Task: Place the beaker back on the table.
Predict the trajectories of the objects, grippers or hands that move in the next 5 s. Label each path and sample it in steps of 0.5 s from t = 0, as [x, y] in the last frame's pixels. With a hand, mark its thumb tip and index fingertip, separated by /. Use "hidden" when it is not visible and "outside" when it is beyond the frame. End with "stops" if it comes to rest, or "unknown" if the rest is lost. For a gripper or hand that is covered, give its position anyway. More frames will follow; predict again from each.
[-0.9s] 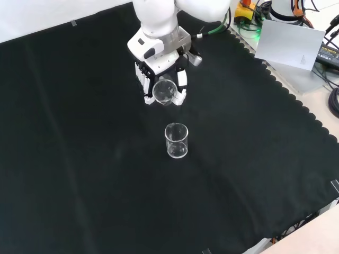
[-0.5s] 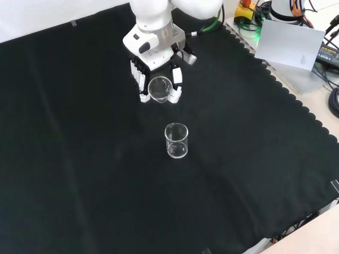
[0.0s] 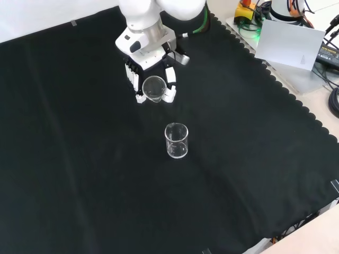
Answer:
clear glass beaker: [155, 89] [152, 92] [151, 95] [151, 98] [151, 101] stops
five-fingered robot hand: [165, 99]/[141, 101] [164, 102]/[141, 105] [164, 105]/[140, 108] [163, 108]/[140, 110] [163, 112]/[140, 113] [159, 113]/[136, 114] [157, 112]/[135, 112] [158, 111]/[135, 111] [159, 111]/[137, 110] [159, 109]/[137, 107] [157, 107]/[135, 104]

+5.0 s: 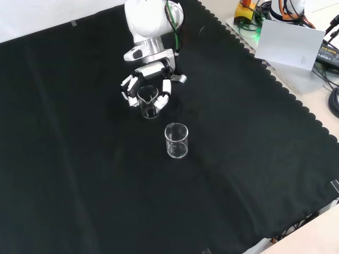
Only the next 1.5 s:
five-fingered robot hand: [157, 107]/[135, 104] [160, 99]/[133, 95] [162, 90]/[132, 85] [163, 85]/[131, 79]

